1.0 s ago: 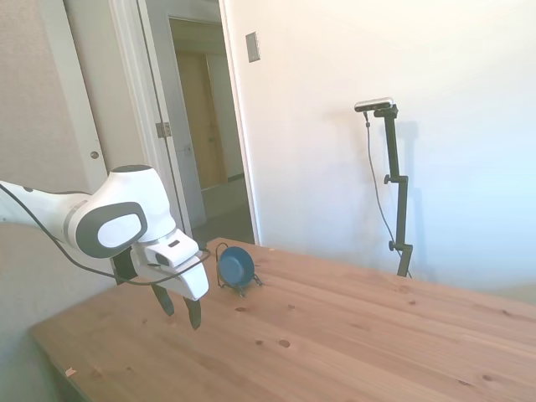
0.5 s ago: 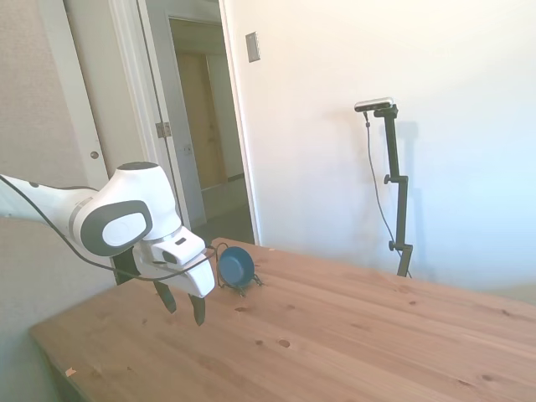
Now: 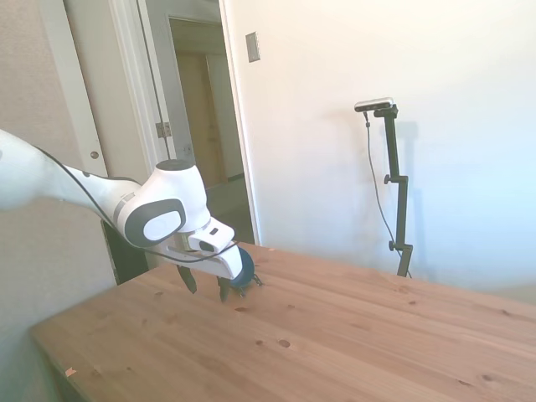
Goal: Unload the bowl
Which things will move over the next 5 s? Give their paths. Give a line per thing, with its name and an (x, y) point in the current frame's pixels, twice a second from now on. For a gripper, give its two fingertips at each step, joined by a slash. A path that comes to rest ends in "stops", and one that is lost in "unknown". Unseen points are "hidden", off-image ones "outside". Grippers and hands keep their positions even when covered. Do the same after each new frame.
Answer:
gripper: (223, 300)/(195, 292) (236, 276)/(208, 269) (239, 265)/(213, 259) (236, 267)/(210, 261) (235, 268)/(209, 263) (232, 265)/(205, 261) (240, 265)/(214, 262) (236, 264)/(210, 260) (233, 263)/(211, 260) (225, 264)/(213, 262) (217, 263)/(216, 263)

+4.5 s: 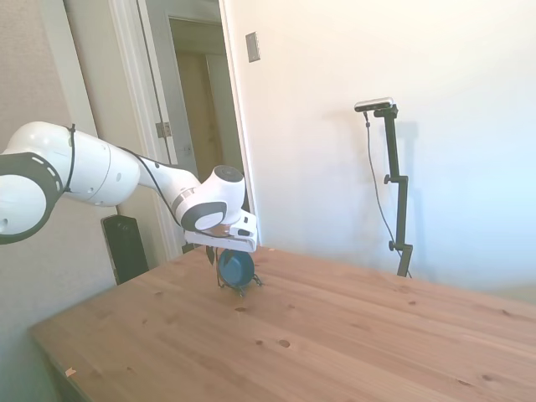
blue bowl: (236, 267) (230, 263) (224, 259) (219, 255) (211, 281) (215, 320) (235, 327) (242, 329) (248, 331) stops
gripper: (225, 264)/(213, 262) (217, 263)/(216, 263) (216, 256)/(216, 256) (197, 252)/(197, 252) (189, 283)/(189, 283) (191, 316)/(191, 316) (208, 324)/(208, 324) (224, 328)/(224, 328) (222, 328)/(222, 328) (226, 322)/(216, 323) (218, 297)/(196, 299)

